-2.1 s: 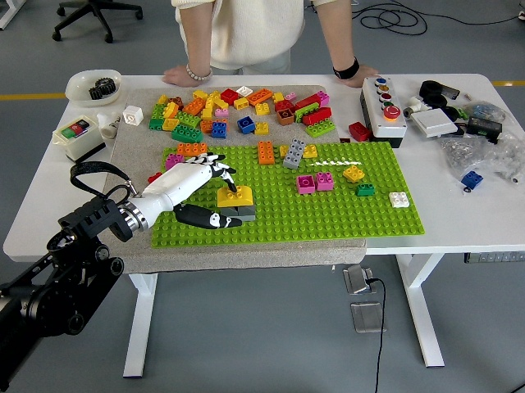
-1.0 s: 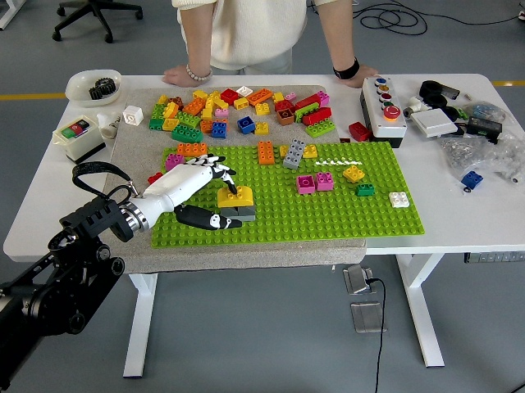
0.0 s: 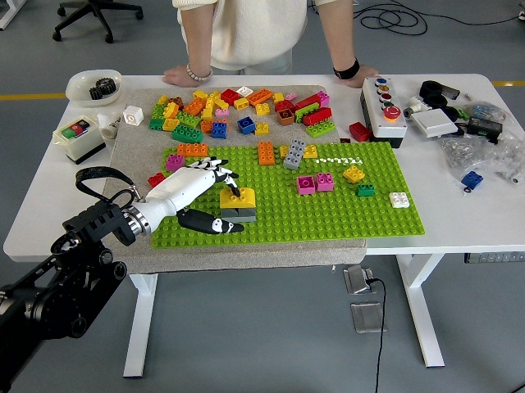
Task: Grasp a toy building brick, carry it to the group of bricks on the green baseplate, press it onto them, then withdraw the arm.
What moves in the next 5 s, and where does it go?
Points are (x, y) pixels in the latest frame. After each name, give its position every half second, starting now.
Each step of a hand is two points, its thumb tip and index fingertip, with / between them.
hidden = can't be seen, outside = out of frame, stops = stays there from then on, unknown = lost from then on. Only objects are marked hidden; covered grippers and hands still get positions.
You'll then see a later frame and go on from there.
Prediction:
pink square brick: (306, 185) (306, 185) (306, 185) (306, 185) (306, 185) (306, 185) (306, 185) (301, 181) (246, 173) (214, 170) (214, 171)
white and black robot hand: (244, 228)/(240, 196) (245, 227)/(240, 195) (246, 222)/(240, 190) (248, 207)/(241, 173) (246, 197)/(244, 145) (244, 194)/(244, 132) (239, 188)/(238, 124) (232, 182)/(228, 117) (227, 178)/(221, 112) (223, 174)/(216, 110) (220, 173)/(213, 110)
human hand with watch on the right: (369, 68)/(378, 73) (369, 68)/(378, 73) (369, 68)/(378, 73) (369, 68)/(378, 73) (369, 68)/(378, 73) (366, 67)/(376, 73) (313, 99)/(321, 105) (286, 150)/(293, 163) (245, 165)/(247, 185) (214, 159)/(215, 179) (212, 149)/(221, 169)

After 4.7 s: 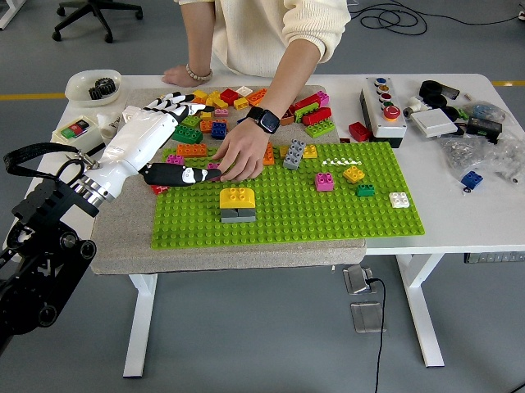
pink square brick: (215, 171) (214, 171) (214, 171) (214, 171) (214, 171) (214, 171) (214, 171) (214, 171) (214, 171) (211, 174) (201, 180)
white and black robot hand: (221, 173)/(214, 109) (219, 174)/(212, 111) (219, 175)/(212, 112) (220, 185)/(220, 127) (208, 165)/(216, 130) (208, 160)/(211, 124) (205, 161)/(208, 124) (206, 165)/(208, 129) (209, 153)/(208, 116) (202, 133)/(204, 117) (202, 136)/(206, 125)
human hand with watch on the right: (213, 158)/(217, 176) (212, 143)/(224, 165) (272, 71)/(269, 84) (361, 70)/(367, 74) (358, 71)/(365, 79) (358, 71)/(365, 79) (358, 71)/(365, 79) (358, 71)/(365, 79) (253, 103)/(262, 114) (213, 164)/(215, 180) (239, 148)/(244, 161)

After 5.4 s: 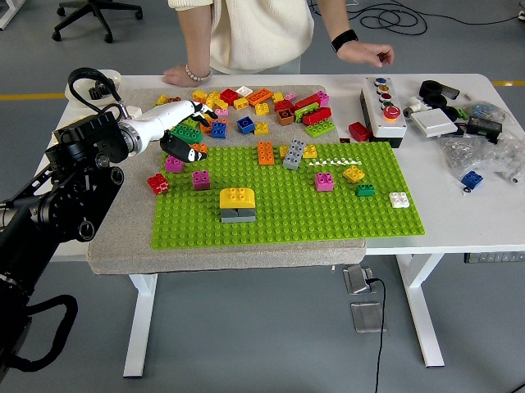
white and black robot hand: (207, 156)/(209, 126) (198, 176)/(200, 148) (198, 186)/(197, 158) (200, 192)/(199, 165) (203, 191)/(202, 165) (204, 187)/(202, 164) (208, 184)/(207, 160) (204, 191)/(202, 170) (199, 183)/(195, 164) (205, 181)/(201, 160) (204, 184)/(200, 166)
human hand with watch on the right: (382, 59)/(390, 64) (370, 69)/(378, 73) (370, 69)/(378, 73) (370, 69)/(378, 73) (370, 69)/(378, 73) (370, 69)/(378, 73) (370, 69)/(378, 73) (370, 69)/(378, 73) (370, 69)/(378, 73) (188, 89)/(191, 114) (133, 124)/(156, 151)

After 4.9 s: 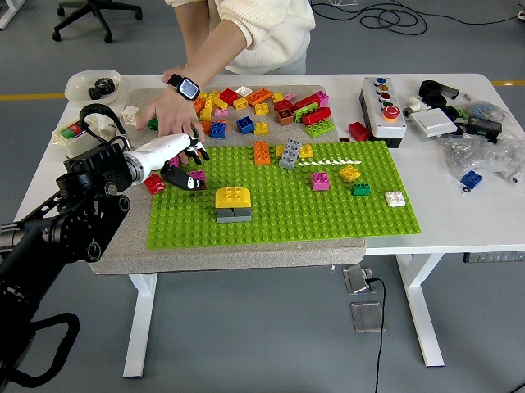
pink square brick: (198, 180) (198, 180) (198, 180) (198, 180) (198, 180) (198, 180) (198, 179) (201, 172) (203, 155) (201, 142) (203, 146)
pink square brick: (170, 163) hidden hidden (144, 103) (231, 153) (240, 163) stops
white and black robot hand: (204, 183)/(200, 165) (202, 188)/(199, 170) (200, 191)/(196, 170) (200, 190)/(196, 170) (200, 192)/(195, 171) (199, 189)/(194, 170) (198, 188)/(192, 170) (202, 181)/(195, 162) (205, 164)/(198, 145) (203, 151)/(195, 132) (204, 156)/(197, 135)
human hand with watch on the right: (137, 129)/(162, 153) (118, 107)/(129, 141) (111, 135)/(125, 155) (139, 88)/(139, 95) (226, 146)/(237, 158) (249, 104)/(256, 111) (341, 70)/(345, 79) (359, 70)/(363, 79) stops

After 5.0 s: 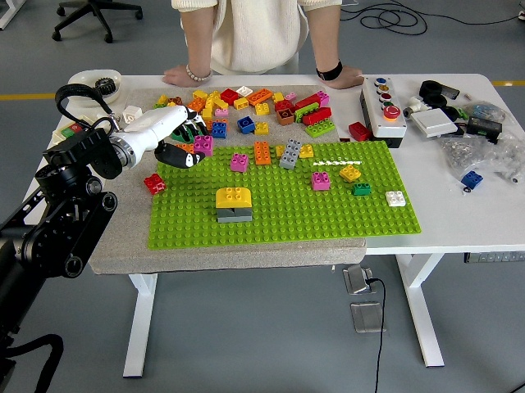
pink square brick: (203, 146) (208, 159) (213, 172) (223, 179) (229, 181) (232, 183) (236, 188) stops
white and black robot hand: (204, 156)/(197, 135) (208, 169)/(201, 148) (213, 182)/(206, 162) (223, 189)/(216, 169) (230, 191)/(221, 171) (234, 193)/(225, 173) (238, 197)/(228, 178) stops

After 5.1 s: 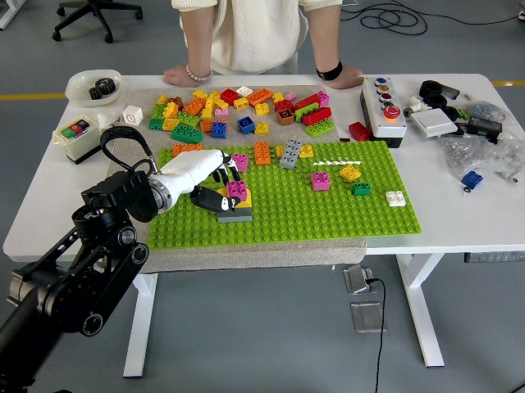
white and black robot hand: (240, 200)/(227, 182) (240, 199)/(228, 182) (240, 199)/(227, 181) (241, 199)/(228, 181) (245, 203)/(230, 180) (253, 201)/(234, 173) (271, 199)/(255, 157) (285, 189)/(282, 134) (291, 187)/(301, 125) (291, 189)/(311, 124) (280, 191)/(307, 128)

